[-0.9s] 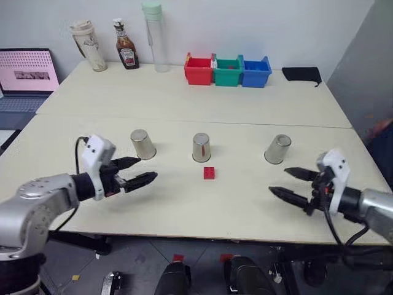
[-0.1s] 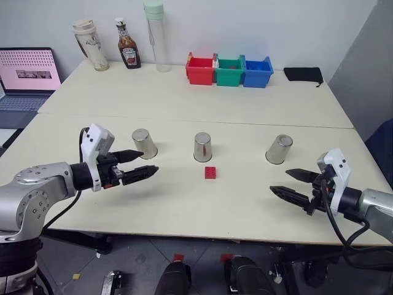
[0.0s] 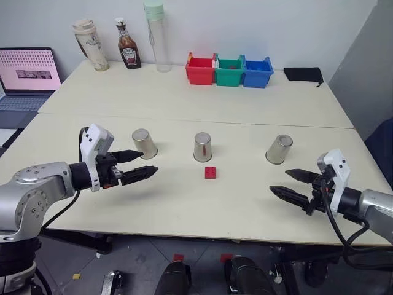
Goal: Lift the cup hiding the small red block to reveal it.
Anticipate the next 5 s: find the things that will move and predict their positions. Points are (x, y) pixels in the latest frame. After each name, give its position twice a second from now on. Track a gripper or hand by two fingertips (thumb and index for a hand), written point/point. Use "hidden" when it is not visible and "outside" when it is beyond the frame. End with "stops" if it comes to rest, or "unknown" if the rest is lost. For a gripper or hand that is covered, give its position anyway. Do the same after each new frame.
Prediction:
steel cup: (203, 147) (203, 147) (208, 156) (210, 150) (210, 146) (190, 138) (172, 140) (154, 142) (150, 139) (149, 134) (134, 126)
steel cup: (144, 144) (144, 144) (144, 144) (144, 144) (146, 144) (169, 149) (189, 148) (209, 146) (212, 146) stops
small red block: (210, 173) (210, 173) (210, 173) hidden hidden hidden hidden hidden hidden (155, 147) (155, 147)
left gripper: (143, 154)/(158, 168) (143, 154)/(157, 169) (143, 153)/(157, 167) (144, 153)/(158, 168) (148, 157)/(161, 173) (143, 155)/(158, 169) (134, 151)/(153, 162) (125, 147)/(147, 155) (131, 142)/(153, 148) (136, 134)/(157, 138) (121, 128)/(143, 132)
right gripper: (285, 171)/(270, 187) (284, 168)/(267, 184) (282, 163)/(265, 177) (281, 164)/(265, 178) (280, 167)/(264, 181) (271, 165)/(256, 181) (261, 160)/(247, 180) (251, 156)/(238, 179) (252, 154)/(237, 176) (256, 153)/(239, 175) (258, 152)/(240, 173)
human hand on the left: outside (228, 133)/(197, 125) (222, 155)/(198, 153) (220, 156)/(199, 155) (219, 154)/(200, 151) outside outside outside outside outside outside
human hand on the right: outside outside outside (379, 100)/(389, 125) (190, 130)/(179, 136) (200, 135)/(188, 139) (274, 125)/(267, 131) (349, 115)/(346, 123) outside outside outside

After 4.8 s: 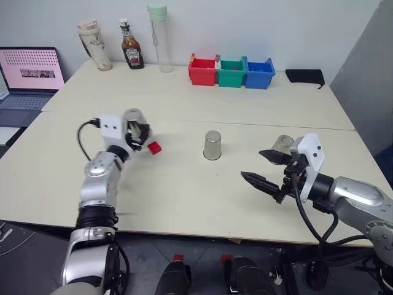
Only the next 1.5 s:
steel cup: (137, 124) (130, 130) (122, 137) (114, 141)
left gripper: (127, 124)/(148, 126) (113, 136)/(134, 141) (98, 148)/(121, 156) (98, 155)/(119, 167)

